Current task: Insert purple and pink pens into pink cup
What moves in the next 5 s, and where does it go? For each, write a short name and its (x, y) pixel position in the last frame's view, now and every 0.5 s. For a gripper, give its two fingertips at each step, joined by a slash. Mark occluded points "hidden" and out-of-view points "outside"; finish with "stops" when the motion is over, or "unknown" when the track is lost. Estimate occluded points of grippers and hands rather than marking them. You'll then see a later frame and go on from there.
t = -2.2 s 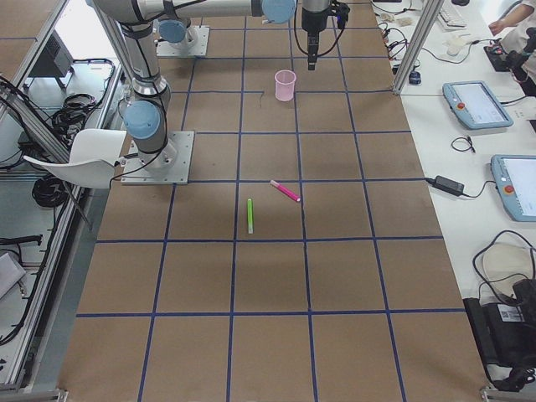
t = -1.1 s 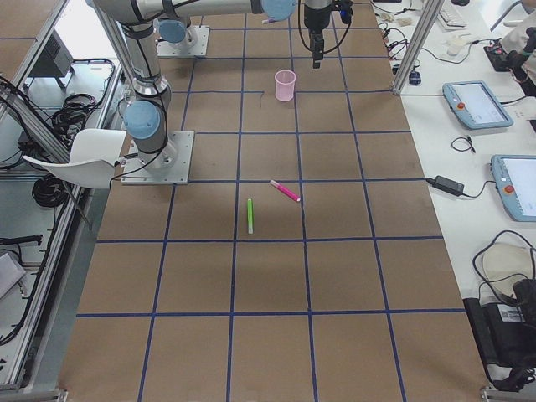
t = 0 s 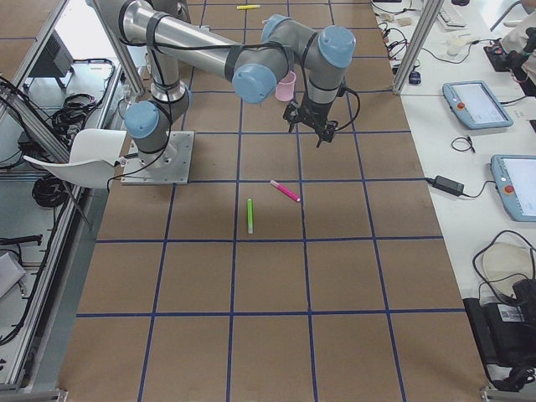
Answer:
pink pen: (285, 191) (285, 191) (285, 191) (285, 191) (285, 191) (285, 191) (285, 191) (290, 158) (296, 125) (298, 96) (291, 79)
robot's left gripper: outside outside outside outside outside outside/(287, 2) (279, 0)/(286, 8) (278, 7)/(285, 15) (278, 10)/(284, 18) (278, 13)/(284, 20) (278, 16)/(283, 22)
robot's right gripper: (292, 132)/(318, 145) (289, 158)/(315, 154) (287, 178)/(306, 167) (283, 191)/(299, 178) (284, 197)/(299, 186) (286, 197)/(296, 188) (288, 194)/(292, 191) (296, 185)/(299, 182) (298, 141)/(303, 139) (295, 95)/(300, 95) (290, 73)/(294, 73)

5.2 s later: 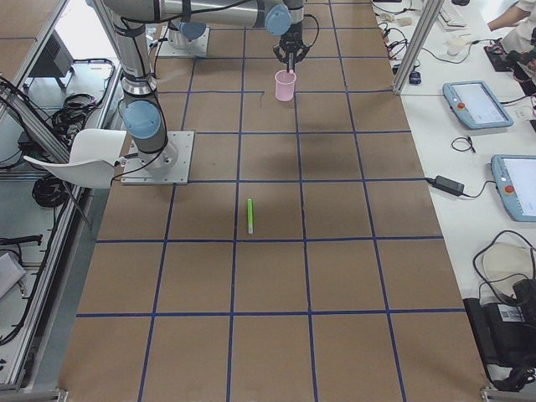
pink pen: (289, 73) (288, 76) (286, 78) (285, 81) stops
robot's left gripper: (278, 17)/(283, 22) (280, 20)/(282, 21) (285, 15)/(286, 16) (295, 3)/(296, 5) outside/(309, 1) (314, 4)/(316, 6) (315, 20)/(317, 21) (308, 36)/(310, 38) (303, 48)/(305, 50) (299, 57)/(301, 59) (298, 62)/(300, 64)
robot's right gripper: (288, 72)/(292, 72) (287, 72)/(291, 72) (288, 73)/(292, 72) (286, 74)/(296, 72) (291, 68)/(313, 65) (297, 73)/(322, 73) (300, 60)/(318, 70) (298, 49)/(303, 65) (295, 48)/(297, 65) stops

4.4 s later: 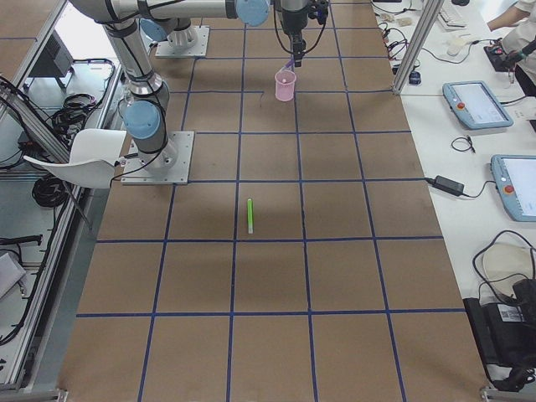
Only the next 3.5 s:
purple pen: (286, 66) (287, 70) (288, 73) (288, 77) stops
robot's left gripper: (300, 55)/(302, 57) (298, 61)/(300, 63) (298, 64)/(300, 66) (297, 63)/(301, 68) (294, 58)/(303, 69) (303, 44)/(310, 55) (303, 17)/(305, 29) outside/(295, 3)

